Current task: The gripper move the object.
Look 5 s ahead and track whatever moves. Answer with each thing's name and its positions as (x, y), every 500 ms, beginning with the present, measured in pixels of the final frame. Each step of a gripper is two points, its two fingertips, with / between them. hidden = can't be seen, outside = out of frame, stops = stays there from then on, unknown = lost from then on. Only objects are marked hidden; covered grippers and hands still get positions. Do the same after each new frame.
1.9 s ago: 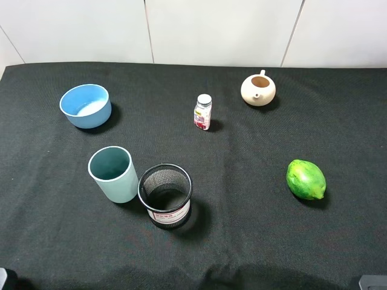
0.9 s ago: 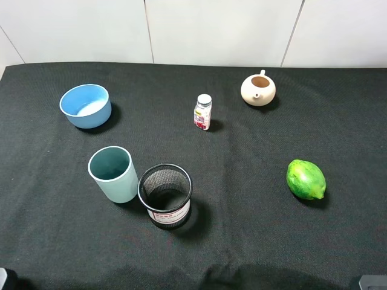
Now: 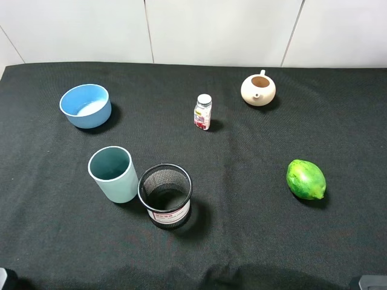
black robot gripper: outside (345, 76)/(384, 42) (281, 71)/(329, 31) (226, 85)/(274, 41) (173, 106)/(214, 62) (142, 125)/(180, 86) (128, 144)/(166, 107) (116, 154)/(155, 122) (111, 159)/(150, 129) (113, 166)/(150, 137) (116, 173)/(153, 145)

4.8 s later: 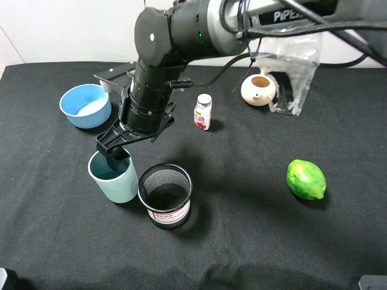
mint green cup: (114, 175) (114, 175) (115, 174) (118, 173) (122, 172) (122, 170) (121, 165) (120, 157) (122, 134) (130, 98) (158, 67)
black robot gripper: (115, 171)/(152, 143) (117, 176)/(155, 149) (121, 179)/(155, 155) (126, 176)/(148, 161) (132, 172)/(141, 166) (134, 169)/(138, 166) (133, 164)/(137, 161) (133, 156)/(137, 153) (136, 130)/(140, 127) (143, 93)/(147, 90) (171, 62)/(175, 60)

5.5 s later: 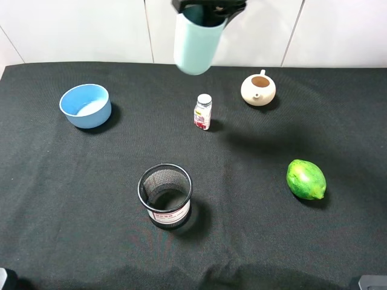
mint green cup: (199, 37) (240, 27) (272, 21) (298, 29) (309, 43) (309, 55) (310, 67) (305, 76) (305, 78) (305, 81) (303, 82)
black robot gripper: (211, 34)/(215, 33) (251, 25)/(255, 24) (283, 21)/(287, 20) (309, 30)/(313, 29) (320, 45)/(324, 45) (320, 57)/(324, 57) (320, 69)/(324, 70) (315, 77)/(319, 79) (314, 79)/(318, 80) (310, 80)/(322, 81) (300, 79)/(333, 82)

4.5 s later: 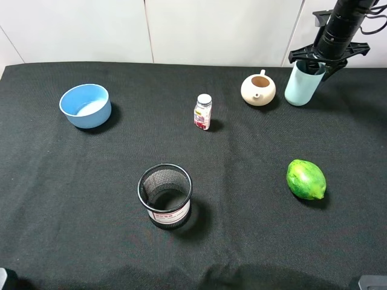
black robot gripper: (310, 80)/(322, 82) (300, 79)/(333, 82) (300, 74)/(335, 77) (306, 66)/(346, 65) (312, 47)/(358, 44) (323, 17)/(374, 14) (350, 6)/(386, 3) (378, 4)/(386, 2) outside outside outside

